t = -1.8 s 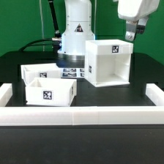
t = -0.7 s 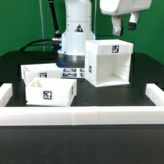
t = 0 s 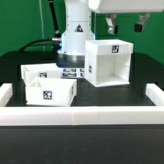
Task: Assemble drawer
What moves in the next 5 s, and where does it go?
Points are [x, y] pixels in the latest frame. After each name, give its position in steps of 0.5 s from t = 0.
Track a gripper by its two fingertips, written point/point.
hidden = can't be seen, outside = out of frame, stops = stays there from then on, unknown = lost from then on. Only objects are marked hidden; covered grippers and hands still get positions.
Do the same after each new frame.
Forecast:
white drawer housing: [109, 63] [109, 63] [109, 63] [109, 63] [109, 63] [109, 63] [109, 63] [110, 64] [110, 65] [112, 70] [118, 77]
gripper: [115, 33]/[136, 32] [112, 33]/[131, 32] [112, 33]/[131, 31] [114, 37]/[132, 35] [117, 47]/[134, 45] [118, 49]/[132, 47] [124, 48]/[126, 48] [125, 48]/[126, 48] [125, 50]/[126, 50] [128, 54]/[129, 54] [138, 60]/[139, 60]

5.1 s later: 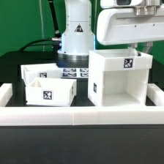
white drawer housing: [120, 78] [119, 79] [118, 79] [118, 80] [121, 79] [125, 79] [130, 79] [134, 80] [139, 82] [141, 82] [141, 82]
gripper: [139, 61]/[141, 60] [144, 64]/[146, 64] [145, 63]/[147, 63] [142, 64]/[144, 64] [140, 62]/[142, 62] [144, 63]/[146, 63] [144, 62]/[146, 62] [143, 65]/[144, 65] [149, 68]/[150, 68] [145, 68]/[156, 67] [131, 51]/[155, 46]

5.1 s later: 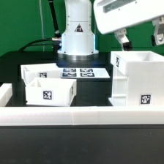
white drawer with knob: [51, 92] [51, 92] [51, 92] [51, 92] [51, 92] [51, 92] [51, 92] [51, 92] [49, 92] [44, 92] [43, 91]
gripper: [127, 48]/[153, 43] [123, 49]/[152, 43] [91, 47]/[123, 42] [84, 49]/[115, 44] [58, 61]/[86, 58] [52, 74]/[79, 72] [51, 78]/[78, 77] [50, 93]/[75, 93] [52, 94]/[74, 95] [63, 94]/[64, 94] [63, 94]/[65, 94]

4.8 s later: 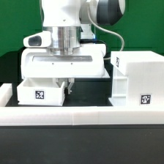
white drawer with knob: [42, 91] [44, 90] [50, 91] [55, 92] [62, 93] [70, 94] [74, 94] [76, 95] [74, 97] [79, 97] [90, 98]
gripper: [63, 94]/[64, 94] [63, 91]/[64, 91] [61, 91]/[63, 91] [65, 90]/[66, 90] [64, 91]/[65, 91] [67, 91]/[67, 91] [67, 91]/[67, 91] [64, 92]/[64, 91] [65, 94]/[65, 93] [66, 95]/[66, 94] [82, 96]/[81, 95]

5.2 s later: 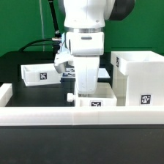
white drawer with knob: [95, 99] [98, 99] [100, 99] [100, 99] [100, 99] [99, 98] [98, 97] [99, 98] [100, 97] [104, 96] [104, 96]
gripper: [84, 96]/[84, 96] [84, 97]/[84, 96] [86, 97]/[86, 96] [88, 97]/[88, 97] [89, 97]/[88, 97] [88, 95]/[88, 95] [87, 96]/[87, 95] [88, 96]/[87, 96] [87, 96]/[87, 96] [91, 94]/[91, 94] [91, 95]/[91, 94]

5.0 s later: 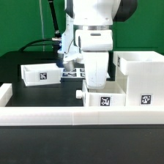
white drawer with knob: [104, 96] [108, 97] [108, 97] [109, 98] [109, 99] [111, 99] [114, 99] stops
gripper: [91, 95]/[91, 94] [95, 95]/[95, 95] [96, 96]/[95, 95] [97, 98]/[97, 97] [98, 98]/[98, 97] [97, 97]/[97, 97] [100, 97]/[100, 96] [101, 96]/[99, 90] [102, 82]/[99, 75] [78, 79]/[77, 71] [64, 92]/[62, 83]

